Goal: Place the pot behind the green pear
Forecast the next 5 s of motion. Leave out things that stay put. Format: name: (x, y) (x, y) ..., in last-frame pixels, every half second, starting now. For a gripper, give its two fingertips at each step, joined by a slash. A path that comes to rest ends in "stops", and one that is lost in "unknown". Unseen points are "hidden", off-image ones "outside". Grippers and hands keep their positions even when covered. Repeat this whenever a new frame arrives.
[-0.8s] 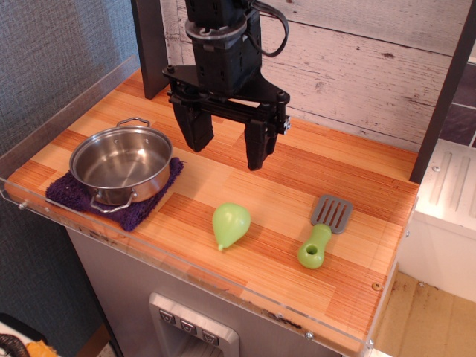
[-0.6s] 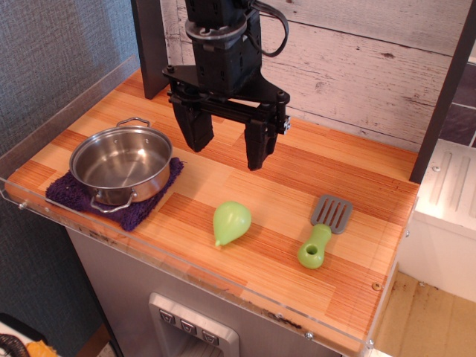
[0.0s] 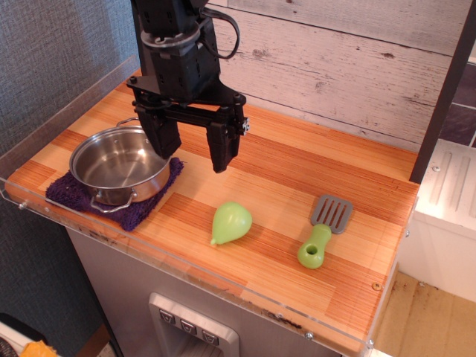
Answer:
silver metal pot: (121, 165) (123, 166) (132, 171) (134, 168) (136, 165) (178, 142) (266, 155) (259, 161) (262, 166) stops
green pear: (231, 222) (230, 222) (230, 222) (230, 222) (230, 222) (230, 222) (229, 222) (228, 224) (221, 231) stops
black robot gripper: (167, 157)/(219, 172) (154, 161)/(202, 177) (157, 173)/(199, 193) (159, 168)/(187, 182) (161, 164)/(175, 171) (205, 138)/(213, 143) (290, 156)/(299, 161) (283, 166)/(297, 175) (276, 143)/(315, 163) (233, 122)/(286, 143) (193, 110)/(249, 127)

